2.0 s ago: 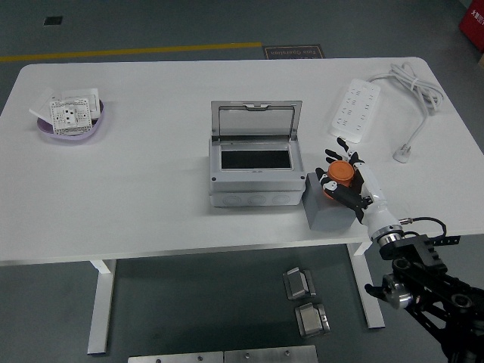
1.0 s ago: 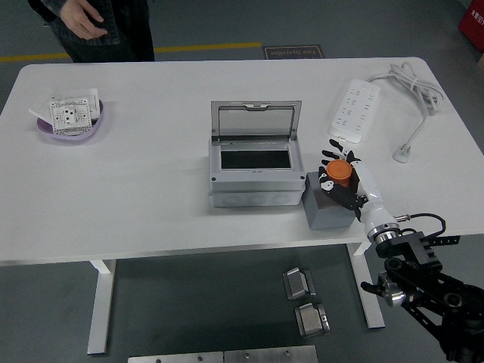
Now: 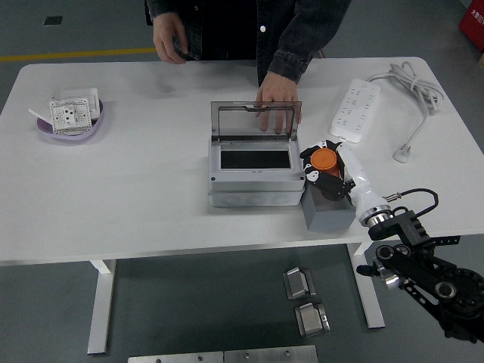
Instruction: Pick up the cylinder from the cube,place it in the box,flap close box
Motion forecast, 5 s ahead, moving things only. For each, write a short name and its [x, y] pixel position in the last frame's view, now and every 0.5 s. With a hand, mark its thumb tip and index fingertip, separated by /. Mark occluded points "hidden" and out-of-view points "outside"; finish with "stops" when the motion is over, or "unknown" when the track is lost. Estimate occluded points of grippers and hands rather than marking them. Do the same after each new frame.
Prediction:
orange cylinder: [326, 167] [311, 144] [275, 147] [262, 141] [263, 139] [264, 141] [272, 148] [275, 150] [274, 154] hidden hidden
white and black robot hand: [306, 162]/[302, 155] [288, 144]/[284, 134] [253, 151]/[248, 144] [241, 149]/[234, 141] [242, 146]/[233, 133] [239, 147]/[230, 120] [239, 151]/[234, 117] [237, 150]/[234, 115] [236, 154]/[232, 115] [233, 153]/[231, 112] [235, 128]/[238, 76]
human hand on the left: [185, 51]/[185, 63] [240, 110]/[230, 123] [230, 113]/[225, 132] [229, 110]/[225, 133] stops
human hand on the right: [257, 114]/[263, 130] [253, 105]/[261, 128] [255, 101]/[262, 127] [257, 97]/[262, 125] stops

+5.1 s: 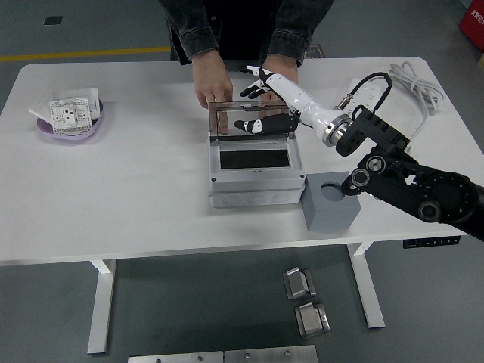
tinted transparent box flap: [253, 120] [253, 121] [253, 121] [253, 122] [253, 122] [253, 121] [253, 125] [253, 134] [254, 142] [255, 153] [256, 153]
white and black robot hand: [235, 123]/[240, 69] [229, 100]/[237, 52] [246, 103]/[257, 64] [260, 108]/[273, 71] [269, 103]/[283, 66] [257, 98]/[267, 63] [239, 115]/[245, 81] [231, 136]/[232, 100] [233, 145]/[233, 118] [245, 156]/[246, 143] [307, 134]/[302, 118]
human hand on the left: [230, 107]/[225, 132] [230, 106]/[225, 133] [230, 106]/[225, 133] [230, 106]/[225, 133] [230, 106]/[225, 133] [230, 106]/[225, 133] [231, 106]/[225, 133] [231, 105]/[225, 132] [231, 105]/[224, 132] [205, 88]/[198, 111] [95, 17]/[92, 26]
human hand on the right: [257, 95]/[262, 129] [257, 95]/[261, 129] [257, 94]/[261, 130] [257, 94]/[261, 130] [257, 94]/[261, 130] [257, 94]/[261, 130] [257, 94]/[262, 129] [256, 95]/[262, 129] [254, 101]/[261, 129] [243, 117]/[259, 119] [209, 82]/[219, 86]

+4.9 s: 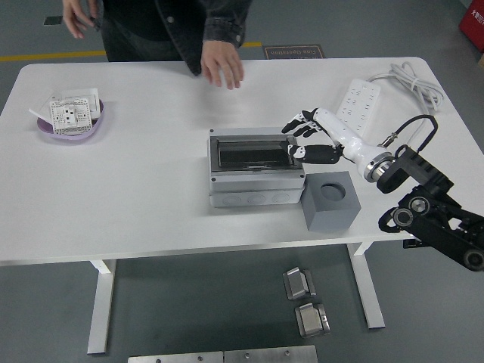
white and black robot hand: [289, 148]/[283, 132] [380, 79]/[379, 65] [452, 60]/[463, 36] outside outside outside outside outside outside outside outside

